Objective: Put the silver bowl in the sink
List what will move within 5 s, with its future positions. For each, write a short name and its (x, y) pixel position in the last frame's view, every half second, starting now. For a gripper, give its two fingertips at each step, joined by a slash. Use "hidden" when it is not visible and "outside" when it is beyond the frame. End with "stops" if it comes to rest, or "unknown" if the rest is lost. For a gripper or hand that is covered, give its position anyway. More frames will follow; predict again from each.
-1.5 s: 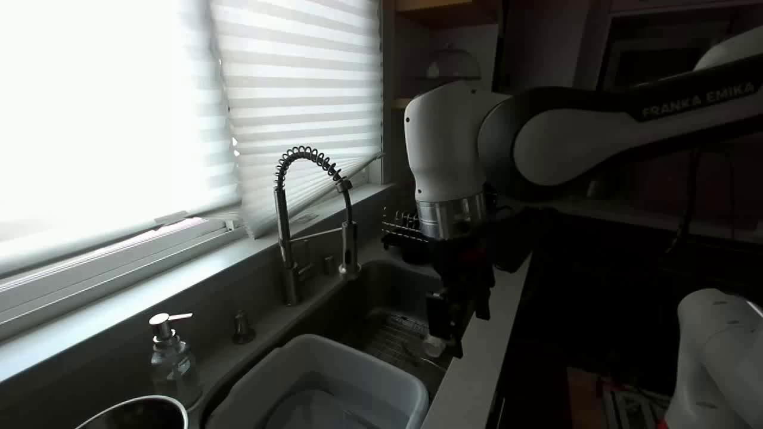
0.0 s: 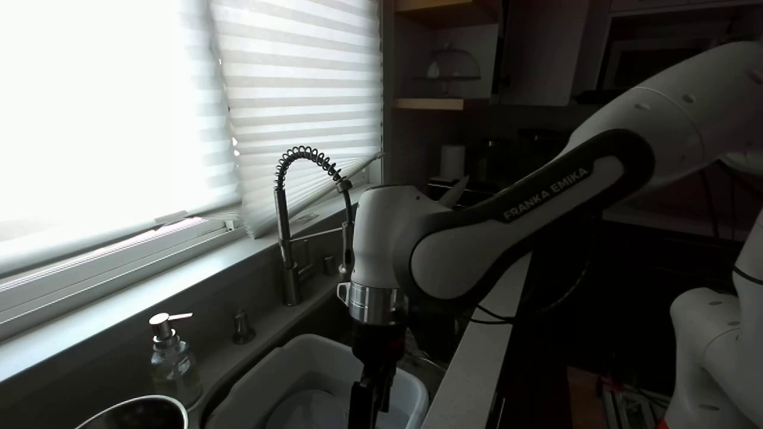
silver bowl: hidden hidden hidden hidden hidden hidden hidden hidden (438, 423) (435, 420) (430, 407)
gripper: (382, 409)/outside outside outside outside outside outside outside outside (457, 425)/(456, 427) (456, 422)/(455, 425) (453, 391)/(451, 393)

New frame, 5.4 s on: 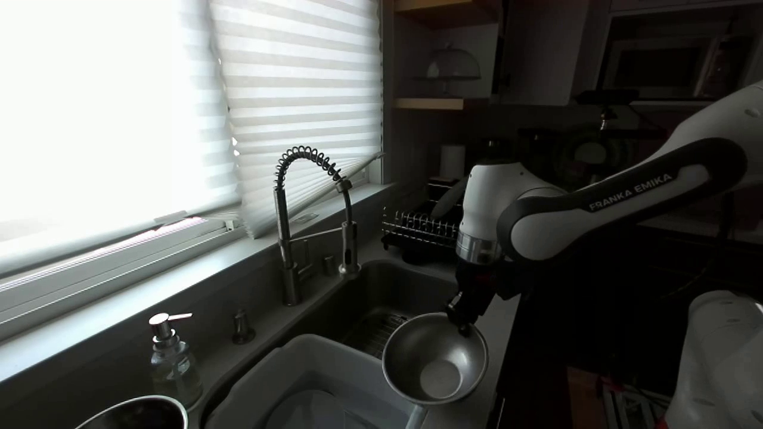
silver bowl: (435, 359) (439, 317) (438, 316) (434, 299) (414, 308) (394, 319) (380, 334) (379, 342) (378, 347) stops
gripper: (465, 336)/(463, 337) (473, 304)/(471, 304) (472, 305)/(470, 306) (468, 295)/(466, 295) (446, 297)/(444, 297) (420, 310)/(418, 310) (408, 327)/(406, 328) (407, 339)/(405, 339) (407, 329)/(395, 331) (409, 301)/(383, 302) (429, 262)/(401, 264)

